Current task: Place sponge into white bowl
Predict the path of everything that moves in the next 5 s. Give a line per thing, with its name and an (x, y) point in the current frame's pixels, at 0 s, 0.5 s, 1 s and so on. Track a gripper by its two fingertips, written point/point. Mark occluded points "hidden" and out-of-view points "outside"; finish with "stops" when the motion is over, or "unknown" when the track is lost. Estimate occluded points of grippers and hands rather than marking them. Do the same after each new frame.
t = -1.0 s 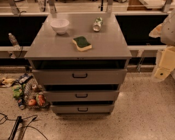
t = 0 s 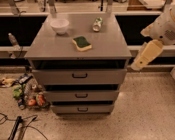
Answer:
robot gripper: (134, 68)/(141, 33) (113, 60)/(128, 37) (103, 54)/(121, 36) (98, 51)/(118, 33) (92, 48)/(113, 30) (84, 45)/(105, 29) (77, 46)/(97, 30) (75, 50)/(94, 31) (76, 52)/(95, 34) (78, 51)/(96, 35) (76, 50)/(92, 37)

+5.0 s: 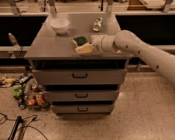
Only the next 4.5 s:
green and yellow sponge: (82, 44) (79, 37) (76, 31) (73, 25) (67, 21) (61, 16) (58, 15) (57, 16) (57, 17) (59, 21)
robot gripper: (76, 50)/(92, 37) (74, 43)/(87, 32) (72, 36)/(82, 27) (69, 30)/(76, 22) (64, 25)/(71, 17) (58, 20)/(65, 13) (55, 18)/(62, 11) (54, 19)/(61, 12) (54, 21)/(61, 14) (52, 22)/(64, 13)

